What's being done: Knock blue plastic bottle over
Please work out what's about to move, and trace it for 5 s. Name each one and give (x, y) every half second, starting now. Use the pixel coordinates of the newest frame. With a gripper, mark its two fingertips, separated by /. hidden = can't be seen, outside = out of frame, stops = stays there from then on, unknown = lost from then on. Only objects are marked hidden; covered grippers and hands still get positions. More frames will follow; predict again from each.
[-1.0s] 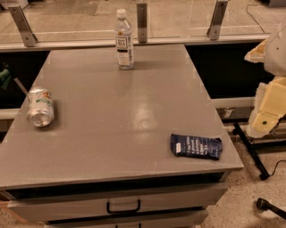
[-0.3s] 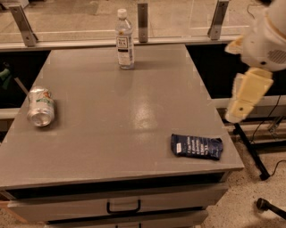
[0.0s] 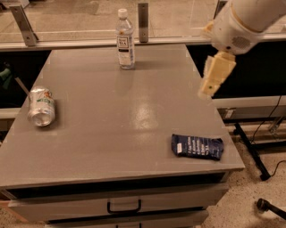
clear plastic bottle with white cap: (125, 41) (125, 41) (125, 41) (125, 41) (125, 41) (121, 41) (119, 39) (131, 34) (143, 29) (141, 54) (140, 78)
robot gripper with yellow fingers: (203, 96)/(202, 33) (167, 72)/(170, 15) (139, 58)/(146, 11) (125, 53)/(135, 18) (121, 50)/(128, 27) (115, 44)/(119, 32) (114, 39)/(116, 30) (127, 39)/(124, 28) (140, 38)/(133, 26) (140, 64)/(131, 51) (139, 90)/(130, 77)

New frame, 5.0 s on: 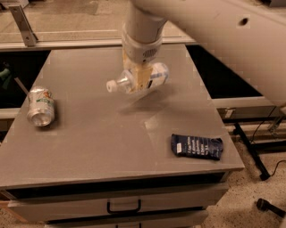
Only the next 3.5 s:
clear plastic bottle with white cap: (140, 78) (138, 82) (137, 85) (135, 88) stops
robot gripper with yellow fingers: (139, 90)/(130, 77) (138, 94)/(127, 79) (136, 97)/(125, 82) (137, 99)/(119, 76) (141, 91)/(116, 59) (148, 81)/(126, 45) (177, 67)/(171, 26) (201, 55)/(206, 11)

